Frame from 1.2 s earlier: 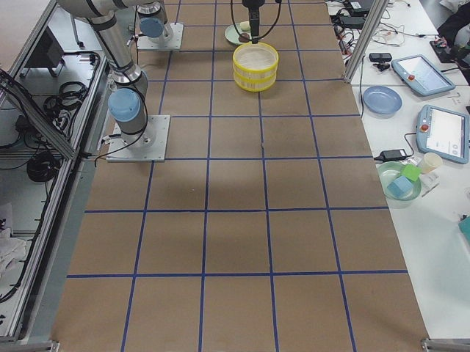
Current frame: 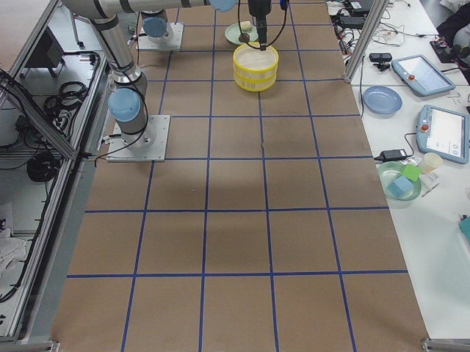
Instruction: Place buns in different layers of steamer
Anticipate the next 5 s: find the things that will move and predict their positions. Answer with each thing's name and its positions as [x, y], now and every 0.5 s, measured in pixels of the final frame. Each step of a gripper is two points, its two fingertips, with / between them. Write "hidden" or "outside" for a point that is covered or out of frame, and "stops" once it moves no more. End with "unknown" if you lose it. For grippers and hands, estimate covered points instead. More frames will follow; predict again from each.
yellow steamer layer with white liner: [256, 61] [256, 61] [256, 61] [255, 62] [254, 59] [252, 53] [248, 58] [244, 62] [244, 62] [243, 62] [247, 61]
right gripper (near arm): [263, 51]/[263, 45] [259, 65]/[259, 60] [256, 79]/[256, 73] [255, 77]/[255, 73] [255, 73]/[255, 71] [254, 68]/[254, 66] [250, 74]/[250, 72] [247, 79]/[247, 77] stops
left gripper (far arm): outside outside [246, 29]/[246, 24] [246, 29]/[246, 24] [247, 27]/[247, 22] [248, 22]/[248, 18] [250, 36]/[250, 32] [252, 49]/[252, 45] [253, 56]/[253, 51] [253, 63]/[253, 58] [253, 49]/[253, 44]

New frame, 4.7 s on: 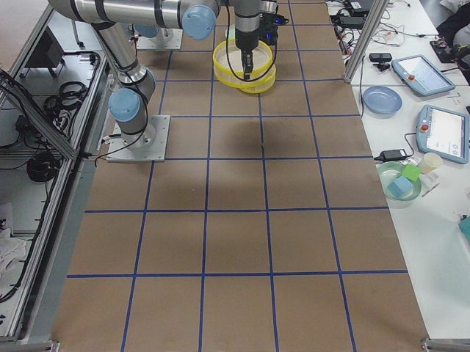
yellow steamer layer with white liner: [243, 62] [249, 60] [256, 59] [255, 62] stops
right gripper (near arm): [247, 79]/[247, 77] [252, 78]/[252, 76] [257, 73]/[257, 71] [257, 75]/[257, 73] [256, 77]/[256, 74] [255, 78]/[255, 76] [254, 78]/[254, 75] [254, 79]/[254, 74] [256, 69]/[256, 64] [256, 56]/[256, 51] [252, 51]/[252, 46]
left gripper (far arm): [253, 66]/[253, 61] [253, 38]/[253, 33] [249, 28]/[249, 23] [245, 35]/[245, 29] [244, 38]/[244, 33] [244, 40]/[244, 35] [244, 37]/[244, 33] [245, 32]/[245, 27] [246, 26]/[246, 22] stops

